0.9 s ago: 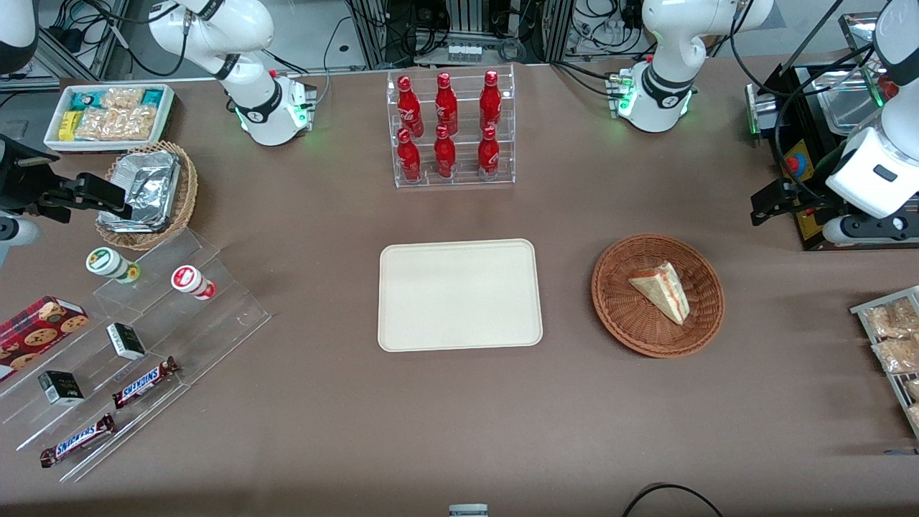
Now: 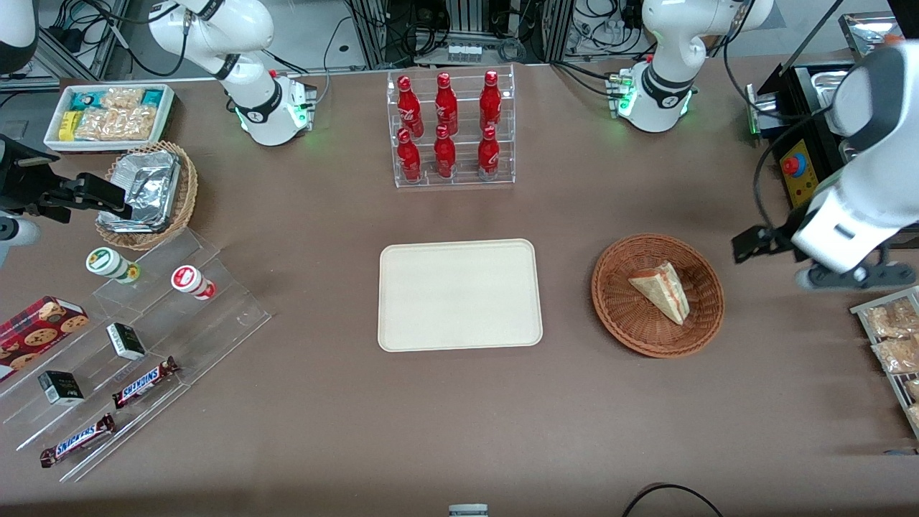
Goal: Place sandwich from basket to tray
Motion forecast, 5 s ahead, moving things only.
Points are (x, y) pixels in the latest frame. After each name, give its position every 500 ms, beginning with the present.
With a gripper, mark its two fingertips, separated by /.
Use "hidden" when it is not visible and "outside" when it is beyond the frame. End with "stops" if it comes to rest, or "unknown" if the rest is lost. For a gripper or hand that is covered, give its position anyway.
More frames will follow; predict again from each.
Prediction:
triangular sandwich: (662, 290) (662, 290) (662, 291) (663, 294) (665, 295) (662, 297) (607, 294) (564, 289) (526, 283) (489, 277) (471, 278)
gripper: (740, 258)/(795, 256) (688, 302)/(731, 290) (664, 298)/(697, 279) (655, 292)/(687, 272) (653, 291)/(676, 276) (664, 290)/(673, 285) (622, 282)/(631, 280) (515, 264)/(524, 263) (474, 264)/(482, 264) stops

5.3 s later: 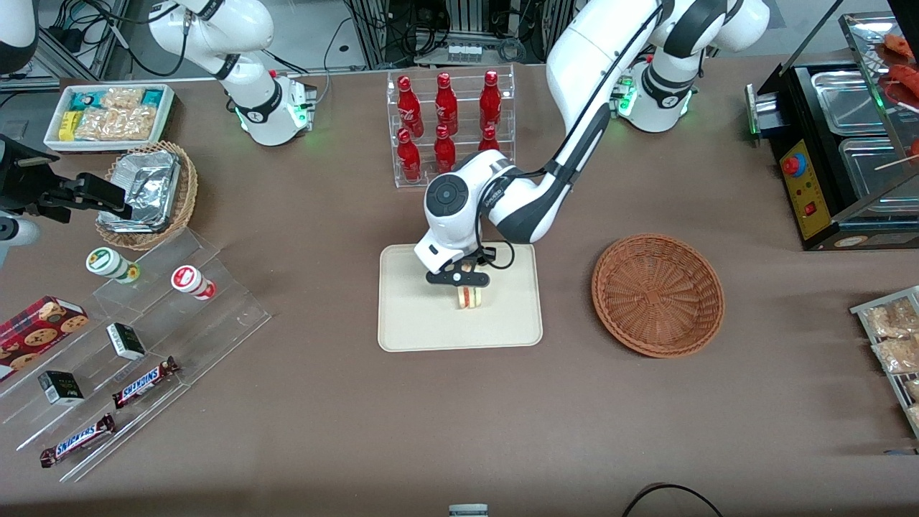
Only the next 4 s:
gripper: (466, 267)/(473, 267) (456, 276)/(463, 277) (449, 276)/(464, 277) (434, 284)/(475, 282) (541, 297)/(588, 281) (690, 267)/(741, 249) (797, 223)/(858, 217) (805, 205)/(868, 204) (787, 205)/(850, 206)

